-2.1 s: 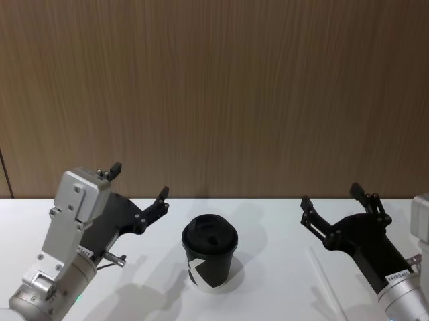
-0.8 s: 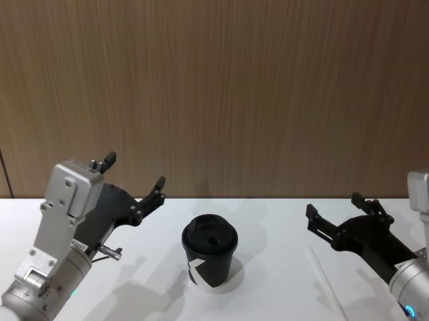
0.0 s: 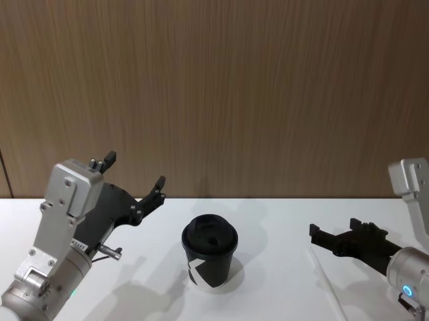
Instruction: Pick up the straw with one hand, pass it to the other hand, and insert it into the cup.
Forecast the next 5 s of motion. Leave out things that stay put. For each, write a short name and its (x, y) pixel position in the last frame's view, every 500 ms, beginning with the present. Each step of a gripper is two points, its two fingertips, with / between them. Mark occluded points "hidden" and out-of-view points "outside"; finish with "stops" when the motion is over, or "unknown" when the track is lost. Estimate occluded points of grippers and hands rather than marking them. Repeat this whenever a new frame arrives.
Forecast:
robot's left gripper: (114, 152)/(161, 177) (127, 186)/(170, 209) (128, 189)/(171, 213) stops
robot's right gripper: (313, 227)/(352, 220) (310, 227)/(350, 219) (305, 225)/(346, 216) (300, 224)/(343, 214) (297, 225)/(341, 213) (297, 224)/(341, 213) (290, 215)/(333, 202) (288, 221)/(329, 209) (305, 248)/(346, 240) (323, 279)/(365, 275) (321, 284)/(363, 279)

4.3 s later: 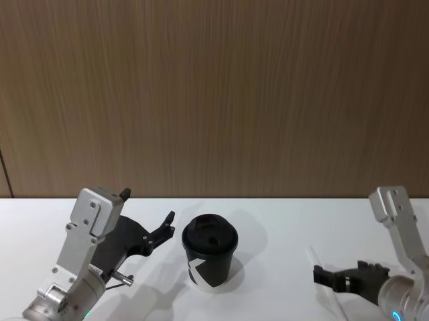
white straw: (330, 288) (330, 288) (330, 288) (330, 288) (330, 288) (329, 287) (327, 287) (325, 286) (321, 288) (326, 283) (337, 253)
robot's right gripper: (318, 270)/(361, 264) (323, 284)/(366, 279) (317, 286)/(360, 280) (312, 289)/(354, 281) (311, 288)/(353, 280) (312, 289)/(353, 281) (319, 288)/(345, 283) (326, 291)/(334, 289) (324, 296)/(326, 295) (328, 287)/(330, 287) (334, 248)/(335, 247)

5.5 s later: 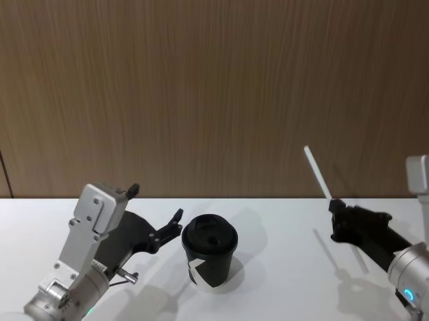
white straw: (336, 209) (334, 159) (322, 117) (314, 131) (306, 145) (298, 156) (290, 162) (282, 169) (269, 179) (256, 186) (246, 191)
robot's left gripper: (138, 185)/(180, 210) (166, 168)/(206, 200) (180, 152)/(219, 184) (180, 144)/(216, 171) (186, 142)/(219, 168) (195, 143)/(226, 169) (202, 143)/(233, 168) (206, 139)/(235, 162) (212, 140)/(240, 160) (215, 142)/(241, 160) (220, 144)/(245, 162)
robot's right gripper: (334, 201)/(336, 200) (335, 151)/(336, 150) (326, 114)/(327, 113) (318, 119)/(320, 119) (312, 140)/(313, 140) (298, 155)/(299, 155) (291, 160)/(292, 160) (287, 169)/(288, 168) (273, 179)/(274, 178) (260, 185)/(261, 184) (250, 191)/(251, 190)

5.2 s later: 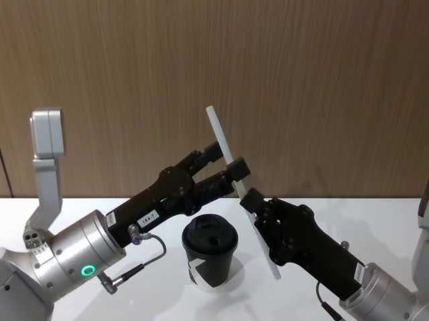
white straw: (243, 193) (242, 203) (242, 208) (241, 202) (239, 203) (237, 203) (239, 202) (238, 197) stops
robot's left gripper: (221, 145)/(245, 161) (218, 143)/(239, 157) stops
robot's right gripper: (247, 193)/(248, 192) (243, 197)/(244, 196) (241, 199)/(241, 198) (243, 199)/(244, 198) (242, 200)/(242, 199) (240, 201)/(241, 200) (242, 199)/(243, 198) (241, 194)/(242, 194) (238, 194)/(238, 193) (239, 194)/(240, 194) (241, 192)/(242, 191)

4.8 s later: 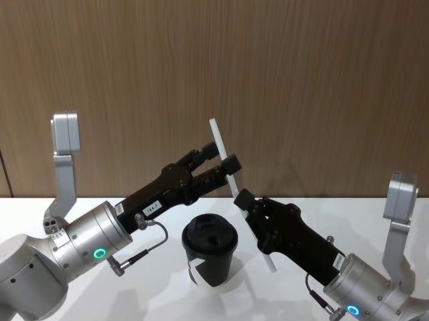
white straw: (237, 196) (231, 199) (225, 202) (221, 203) (223, 199) (223, 200) (222, 199) (220, 199) (220, 199) (216, 189) (207, 165)
robot's left gripper: (216, 144)/(237, 158) (216, 144)/(237, 158) (217, 144)/(237, 157) (221, 146)/(232, 154) (223, 151)/(225, 153) (222, 152)/(224, 153) (222, 152)/(223, 153) (222, 152)/(223, 153) (222, 152)/(223, 153) (221, 145)/(222, 145) (215, 122)/(216, 123)
robot's right gripper: (240, 193)/(241, 192) (238, 194)/(239, 193) (228, 200)/(229, 200) (224, 201)/(225, 200) (227, 197)/(228, 197) (227, 198)/(228, 197) (218, 200)/(228, 191) (215, 203)/(237, 183) (234, 190)/(262, 170) (244, 184)/(272, 165) (247, 182)/(275, 164)

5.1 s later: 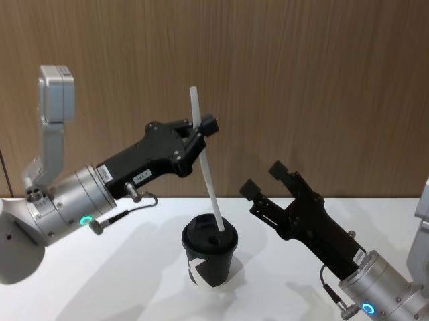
white straw: (204, 159) (195, 148) (194, 156) (199, 166) (211, 181) (219, 187) (221, 182) (219, 179) (215, 174) (212, 172) (208, 174)
robot's left gripper: (213, 118)/(214, 119) (204, 109)/(206, 110) (203, 116)/(204, 117) (208, 125)/(210, 126) (223, 144)/(225, 145) (232, 149)/(233, 150) (233, 144)/(234, 145) (230, 140)/(231, 141) (226, 135)/(227, 137) (222, 134)/(223, 135) (218, 137)/(220, 138)

